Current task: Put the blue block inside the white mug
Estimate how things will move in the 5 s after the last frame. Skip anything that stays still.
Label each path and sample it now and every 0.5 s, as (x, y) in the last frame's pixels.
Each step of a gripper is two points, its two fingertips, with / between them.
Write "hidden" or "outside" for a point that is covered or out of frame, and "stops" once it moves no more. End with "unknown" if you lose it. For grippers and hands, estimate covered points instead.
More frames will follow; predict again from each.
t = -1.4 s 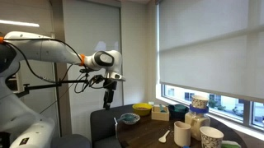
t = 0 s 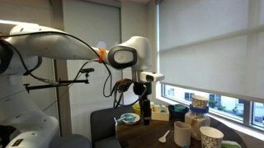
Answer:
blue block: (186, 146) (186, 146) (186, 146) (186, 146) hidden hidden hidden hidden hidden (180, 124) (178, 119)
gripper: (147, 124)/(144, 115) (158, 132)/(154, 120) (163, 135)/(152, 123) (184, 139)/(167, 129) outside/(175, 137) outside/(179, 135) outside/(180, 140) outside/(183, 146) outside (187, 135)/(181, 131) (182, 116)/(176, 112)

